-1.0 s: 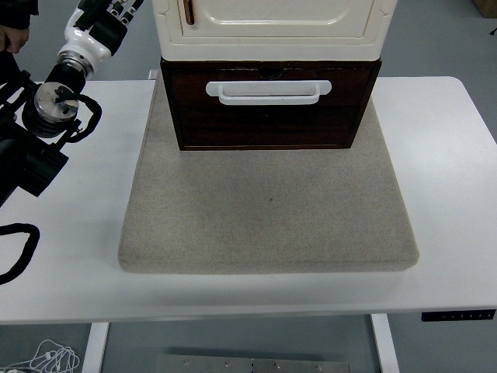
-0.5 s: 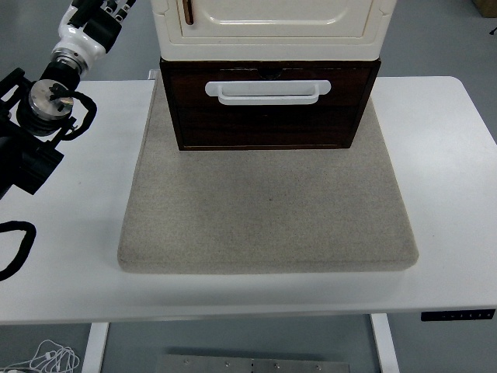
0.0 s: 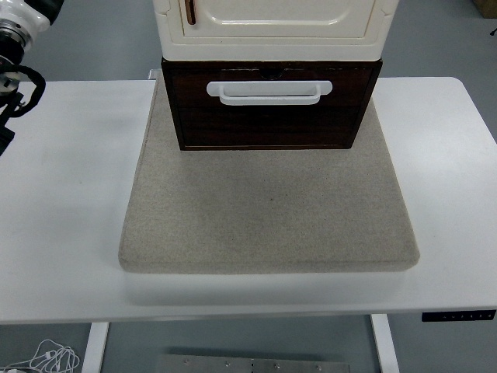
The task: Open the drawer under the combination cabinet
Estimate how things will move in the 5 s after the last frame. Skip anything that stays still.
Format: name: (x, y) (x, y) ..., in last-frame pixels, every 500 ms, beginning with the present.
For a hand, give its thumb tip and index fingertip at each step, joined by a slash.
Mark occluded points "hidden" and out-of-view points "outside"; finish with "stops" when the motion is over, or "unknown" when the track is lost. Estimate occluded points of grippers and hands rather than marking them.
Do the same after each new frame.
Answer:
black and white robot hand: outside outside outside outside (294, 128)/(360, 51) (280, 156)/(331, 101) (258, 137)/(296, 81) (249, 138)/(281, 85) (250, 135)/(280, 86) (258, 142)/(289, 93) (260, 148)/(293, 98)

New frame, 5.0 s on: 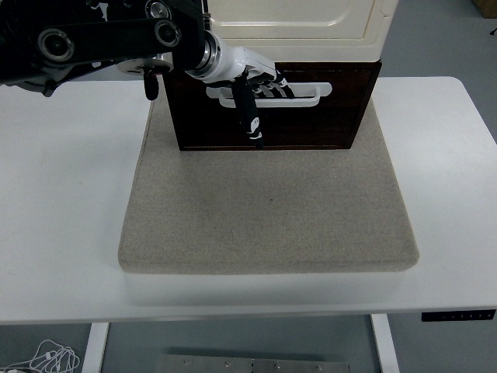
dark wooden drawer with white handle: (271, 90) (272, 96) (273, 102) stops
black and white robot hand: (260, 148)/(293, 98) (259, 157)/(299, 112) (257, 168)/(302, 127) (256, 169)/(305, 131) (271, 154)/(325, 112) (311, 120)/(372, 66) outside outside outside outside outside

